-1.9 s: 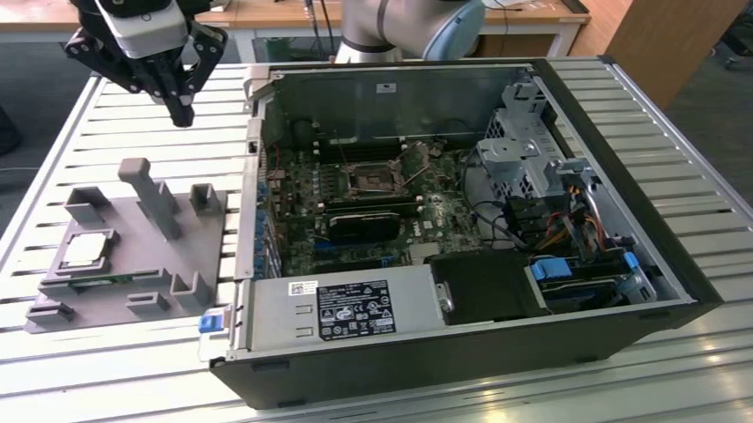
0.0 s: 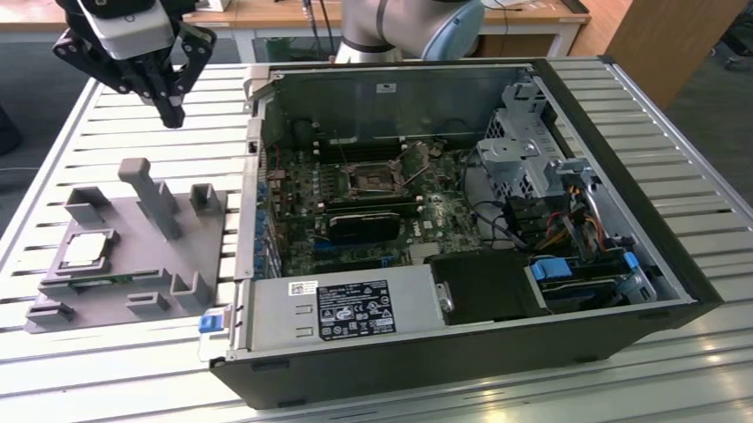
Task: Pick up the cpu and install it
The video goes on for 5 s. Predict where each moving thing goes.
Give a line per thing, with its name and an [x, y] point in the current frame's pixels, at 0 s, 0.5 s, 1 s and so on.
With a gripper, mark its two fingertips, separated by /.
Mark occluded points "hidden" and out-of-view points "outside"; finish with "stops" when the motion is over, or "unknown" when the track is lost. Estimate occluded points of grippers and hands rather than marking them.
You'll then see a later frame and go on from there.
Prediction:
gripper: [183, 142]/[183, 142] [181, 143]/[180, 143] [179, 143]/[178, 143] [176, 143]/[176, 143] [174, 143]/[173, 143] [171, 144]/[171, 144] [169, 144]/[169, 144] [167, 144]/[166, 144] [164, 144]/[164, 144] stops

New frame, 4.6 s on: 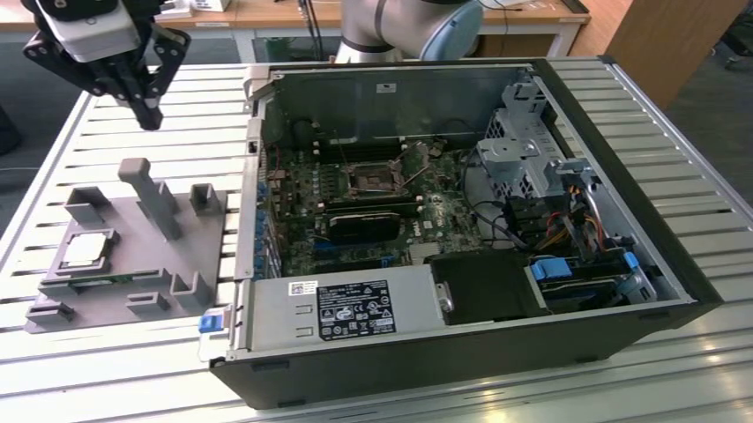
gripper: [162, 145]/[161, 145] [159, 145]/[159, 145] [156, 145]/[156, 145] [154, 146]/[153, 146] [151, 146]/[150, 146] [144, 148]/[143, 148] [132, 149]/[131, 149] [123, 150]/[122, 150] [117, 151]/[117, 151] [112, 151]/[112, 151] [107, 152]/[107, 152]

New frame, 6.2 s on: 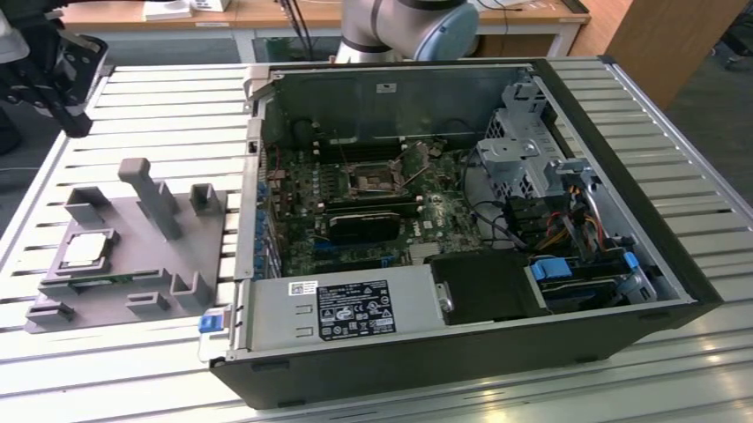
gripper: [92, 154]/[91, 154] [80, 156]/[79, 156] [61, 157]/[61, 157] [48, 159]/[47, 159] [35, 160]/[34, 160] [20, 162]/[20, 162] [8, 164]/[8, 164] outside outside stops

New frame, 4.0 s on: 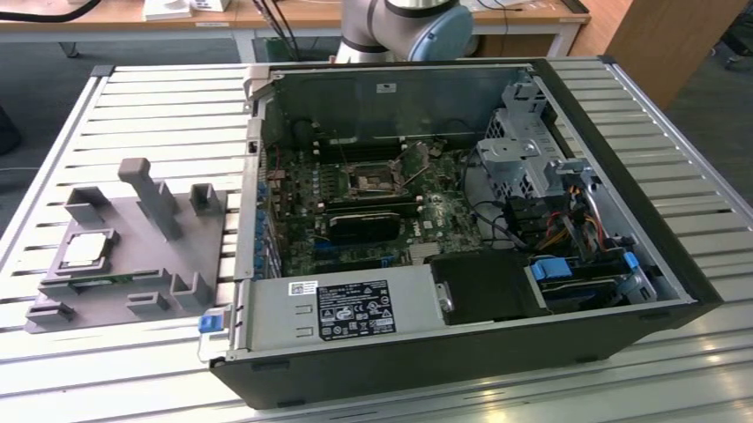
gripper: outside outside outside outside [2, 181]/[1, 181] [10, 186]/outside [25, 190]/outside [37, 193]/outside [42, 197]/outside [46, 201]/outside [49, 204]/[0, 206]

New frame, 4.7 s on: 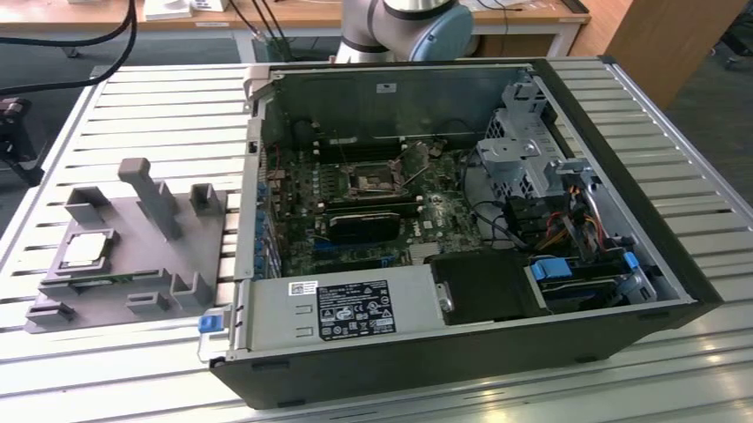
gripper: [47, 202]/outside [50, 205]/[2, 207] [52, 208]/[5, 209] [56, 211]/[9, 213] [58, 214]/[12, 215] [62, 217]/[16, 219] [66, 219]/[21, 221] [69, 221]/[24, 223] [73, 223]/[29, 226] stops

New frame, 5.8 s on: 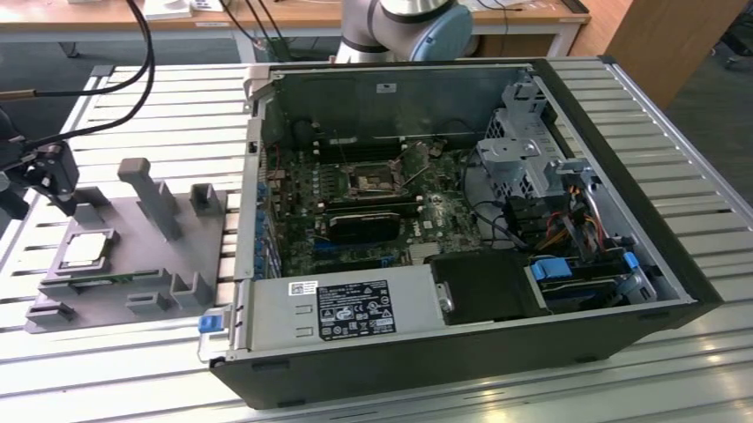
gripper: [80, 228]/[37, 232] [84, 230]/[42, 234] [86, 232]/[44, 236] [88, 233]/[46, 238] [88, 235]/[47, 239] [89, 236]/[48, 240] [90, 237]/[49, 241] [91, 238]/[50, 242] [92, 239]/[51, 243] stops

